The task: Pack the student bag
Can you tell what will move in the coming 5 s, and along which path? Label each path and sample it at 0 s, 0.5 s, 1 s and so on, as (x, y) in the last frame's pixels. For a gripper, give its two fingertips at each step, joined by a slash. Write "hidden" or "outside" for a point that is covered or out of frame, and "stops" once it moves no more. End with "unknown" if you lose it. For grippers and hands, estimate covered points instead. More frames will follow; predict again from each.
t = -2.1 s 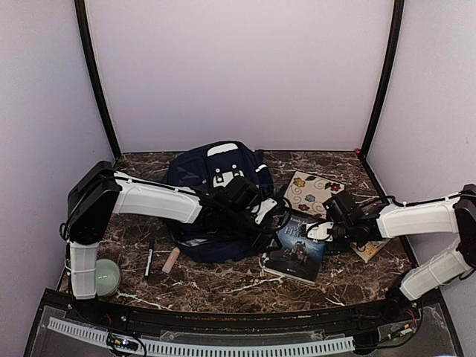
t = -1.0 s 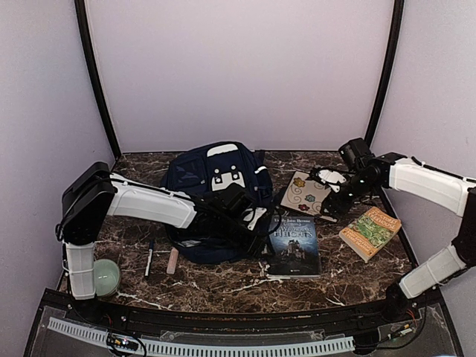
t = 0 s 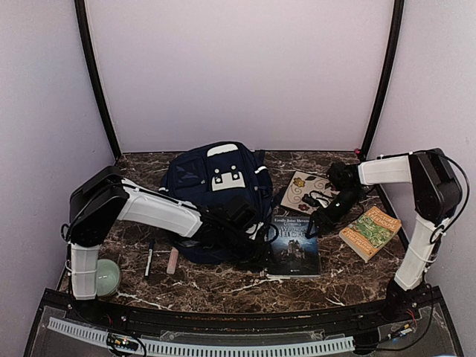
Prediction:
dark Wuthering Heights book: (294, 245) (295, 245) (295, 245) (296, 245) (297, 245) (294, 245) (294, 243) (295, 242) (303, 236) (306, 207) (299, 182)
robot's left gripper: (262, 269)/(276, 267) (268, 268)/(281, 268) (277, 259)/(289, 260) (272, 253)/(287, 255) (267, 263)/(281, 265) (267, 271)/(278, 272) (272, 270)/(282, 272) (274, 269)/(283, 272) (275, 261)/(285, 265) (255, 215)/(265, 224) (245, 205)/(264, 216)
robot's right gripper: (307, 237)/(318, 234) (309, 230)/(316, 228) (300, 233)/(305, 229) (311, 227)/(322, 223) (309, 241)/(320, 243) (309, 239)/(314, 244) (308, 228)/(312, 231) (306, 234)/(309, 236) (314, 226)/(316, 227) (321, 201)/(323, 202) (313, 172)/(313, 173)

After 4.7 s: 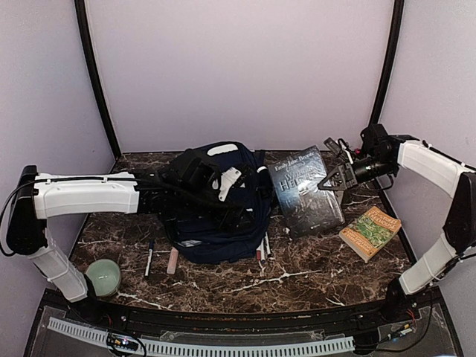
dark Wuthering Heights book: (306, 192) (292, 173) (297, 167) (298, 174) (299, 177) (299, 177) (303, 164) (296, 195) (288, 229) (268, 228) (246, 223)
red-capped marker: (259, 244) (259, 244) (259, 244) (259, 244) (259, 244) (260, 244) (271, 242) hidden hidden hidden hidden
purple-capped marker: (263, 250) (263, 250) (263, 250) (263, 250) (263, 250) (264, 248) (275, 243) hidden hidden hidden hidden
dark-capped marker: (267, 242) (267, 242) (267, 242) (267, 242) (267, 242) (268, 242) (278, 238) hidden hidden hidden hidden
robot's left gripper: (238, 210)/(253, 222) (260, 196)/(277, 205) (238, 203)/(251, 218) (213, 229)/(220, 243) (216, 231)/(223, 247) (225, 235)/(226, 238) (233, 201)/(234, 203) (230, 172)/(232, 174) (243, 164)/(245, 166) (230, 163)/(232, 165) (226, 165)/(229, 166)
robot's right gripper: (319, 186)/(320, 187) (308, 168)/(308, 169) (312, 163)/(313, 163) (312, 169)/(314, 170) (312, 172)/(314, 172) (313, 172)/(314, 172) (316, 158)/(318, 159) (311, 190)/(312, 192) (302, 221)/(302, 224) (271, 218)/(272, 220) (251, 218)/(253, 221)

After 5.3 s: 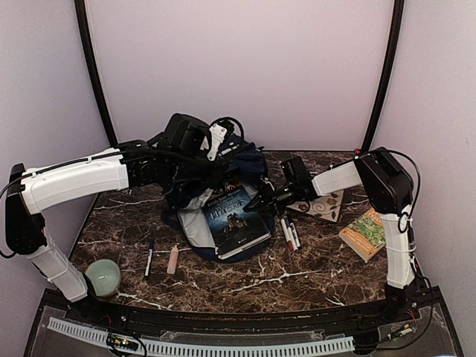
dark Wuthering Heights book: (235, 220) (231, 211) (227, 204) (229, 208) (229, 214) (228, 218) (227, 217) (226, 209) (226, 205) (225, 202) (225, 197)
robot's left gripper: (225, 165)/(228, 167) (225, 168)/(227, 169) (224, 168)/(227, 170) (219, 166)/(221, 167) (213, 166)/(216, 168) (213, 167)/(216, 169) (213, 167)/(216, 169) (215, 169)/(218, 171) (217, 171)/(220, 173) (217, 171)/(220, 173) (216, 175)/(218, 177)
robot's right gripper: (245, 210)/(247, 214) (243, 201)/(244, 205) (238, 195)/(239, 198) (240, 200)/(247, 209) (249, 211)/(261, 214) (247, 236)/(252, 224) (242, 252)/(245, 231) (251, 228)/(256, 208) (245, 222)/(250, 201) (231, 233)/(232, 210) (216, 239)/(215, 217)

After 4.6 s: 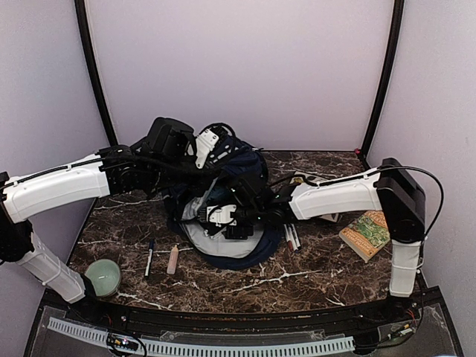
orange Treehouse book: (370, 233) (370, 233) (370, 233) (370, 233) (370, 233) (370, 233) (370, 233) (360, 238) (336, 257) (333, 260) (332, 260)
robot's left gripper: (217, 171)/(220, 173) (216, 173)/(218, 175) (216, 172)/(218, 174) (206, 170)/(208, 172) (221, 203)/(223, 205) (221, 213)/(235, 226) (223, 211)/(237, 225) (227, 226)/(240, 238) (233, 240)/(247, 251) (246, 245)/(260, 255) (263, 253)/(276, 263)
robot's right gripper: (223, 234)/(224, 209) (211, 235)/(212, 216) (206, 222)/(211, 206) (223, 242)/(224, 219) (308, 217)/(316, 200) (367, 213)/(382, 207) (374, 219)/(388, 217) (362, 223)/(373, 219) (333, 239)/(341, 231) (343, 217)/(355, 207) (357, 227)/(364, 223)

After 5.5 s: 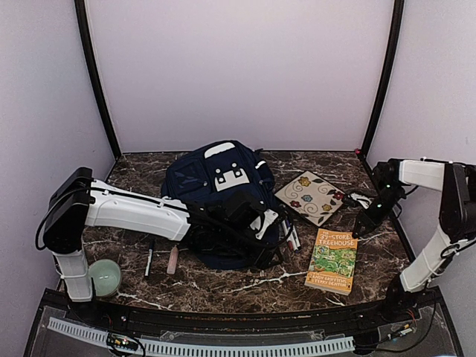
orange Treehouse book: (332, 260) (330, 263) (328, 266) (323, 263) (321, 261) (318, 260) (308, 249) (289, 219) (286, 226) (282, 225) (280, 224)
robot's left gripper: (268, 252)/(282, 262) (274, 253)/(289, 262) (285, 255)/(302, 262) (284, 254)/(300, 258) (294, 258)/(307, 258) (303, 256)/(308, 255) (297, 250)/(301, 250) (275, 213)/(279, 214) (272, 218)/(275, 220) (271, 217)/(273, 220) (267, 215)/(271, 221)
robot's right gripper: (354, 236)/(357, 234) (353, 241)/(353, 240) (343, 241)/(343, 241) (337, 234)/(337, 234) (338, 233)/(338, 233) (338, 239)/(342, 233) (345, 210)/(353, 204) (334, 184)/(340, 169) (313, 199)/(315, 184) (311, 207)/(305, 199) (304, 207)/(302, 205)

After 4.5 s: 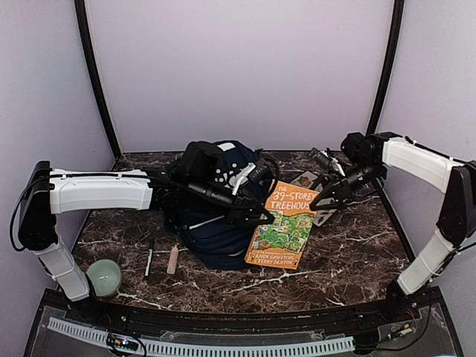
orange Treehouse book: (282, 225) (279, 224) (278, 226) (279, 221) (279, 211) (279, 204) (303, 185) (311, 192) stops
robot's left gripper: (271, 217)/(273, 220) (267, 214)/(272, 221) (279, 216)/(281, 219) (277, 207)/(279, 209) (273, 198)/(275, 199) (264, 196)/(271, 198) (233, 204)/(244, 213) (249, 239)/(257, 252) (248, 235)/(256, 246) (250, 235)/(258, 244) (249, 232)/(259, 243)
robot's right gripper: (311, 207)/(305, 200) (304, 206)/(302, 204) (298, 208)/(297, 206) (290, 193)/(287, 190) (286, 187)/(283, 185) (285, 183)/(284, 183) (317, 160)/(317, 160) (321, 171)/(322, 171) stops

